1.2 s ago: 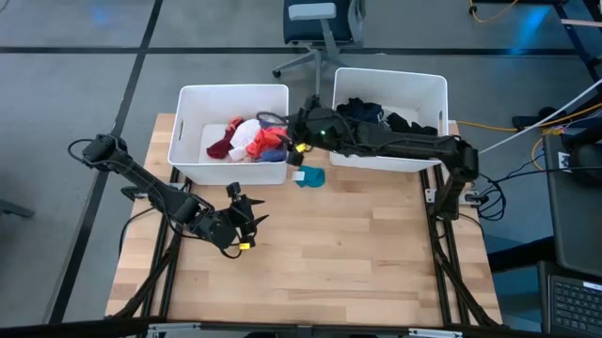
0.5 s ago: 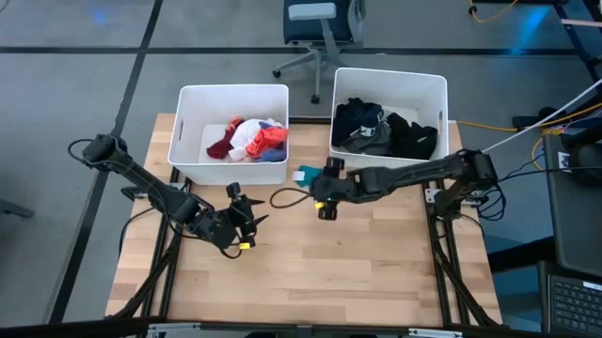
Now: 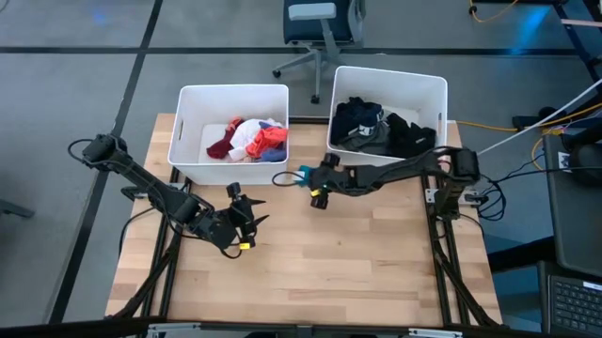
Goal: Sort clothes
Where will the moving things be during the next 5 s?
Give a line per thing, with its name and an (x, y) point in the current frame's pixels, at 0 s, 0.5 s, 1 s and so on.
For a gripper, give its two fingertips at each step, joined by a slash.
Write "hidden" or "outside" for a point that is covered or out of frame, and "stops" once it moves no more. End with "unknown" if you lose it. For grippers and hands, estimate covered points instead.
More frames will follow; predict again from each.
teal sock: (309, 177) (308, 177) (305, 186) (305, 196) (294, 170) (276, 139) (253, 117) (246, 131) (238, 135) (229, 139) (220, 144)
robot's left gripper: (266, 202)/(269, 214) (266, 202)/(269, 214) (266, 202)/(269, 214) (266, 202)/(269, 214) (266, 202)/(269, 214) (266, 202)/(270, 214) (266, 202)/(269, 214) (266, 202)/(269, 214) (266, 202)/(269, 214) (262, 198)/(262, 206) (252, 201)/(252, 201)
robot's right gripper: (309, 186)/(314, 171) (309, 187)/(314, 174) (313, 185)/(313, 184) (313, 195)/(313, 194) (313, 185)/(313, 184) (286, 143)/(286, 141) (262, 119)/(263, 118) (262, 132)/(268, 119) (313, 171)/(316, 156) (359, 205)/(359, 199) (381, 213)/(381, 211)

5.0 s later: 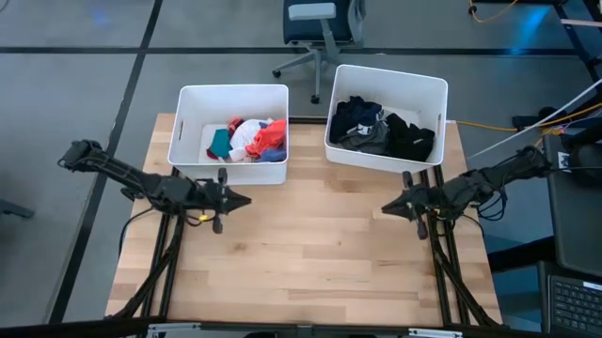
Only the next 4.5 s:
robot's left gripper: (252, 201)/(252, 201) (243, 203)/(243, 203) (239, 202)/(239, 202) (239, 201)/(239, 201) (238, 203)/(238, 203) (236, 198)/(236, 198) stops

